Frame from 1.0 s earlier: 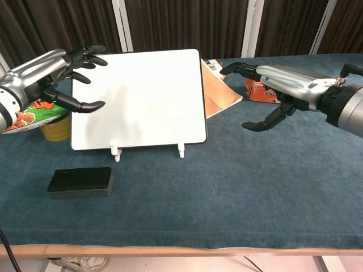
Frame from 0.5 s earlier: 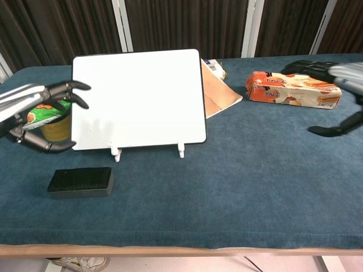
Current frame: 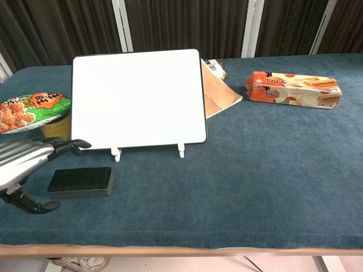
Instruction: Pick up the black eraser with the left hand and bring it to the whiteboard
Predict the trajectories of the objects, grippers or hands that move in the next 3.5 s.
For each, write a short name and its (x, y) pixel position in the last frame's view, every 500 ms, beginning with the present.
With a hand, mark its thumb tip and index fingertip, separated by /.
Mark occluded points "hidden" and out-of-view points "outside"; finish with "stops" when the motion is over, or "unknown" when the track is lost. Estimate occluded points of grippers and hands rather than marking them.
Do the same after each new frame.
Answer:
black eraser: (81, 182) (81, 182) (82, 177) (87, 124) (93, 90) (103, 93) (106, 94) (108, 95)
left robot hand: (61, 203)/(91, 146) (67, 205)/(87, 168) (70, 196)/(85, 163) (80, 145)/(84, 112) (88, 109)/(89, 80) (97, 110)/(99, 82) (103, 112)/(102, 83) (114, 116)/(108, 75)

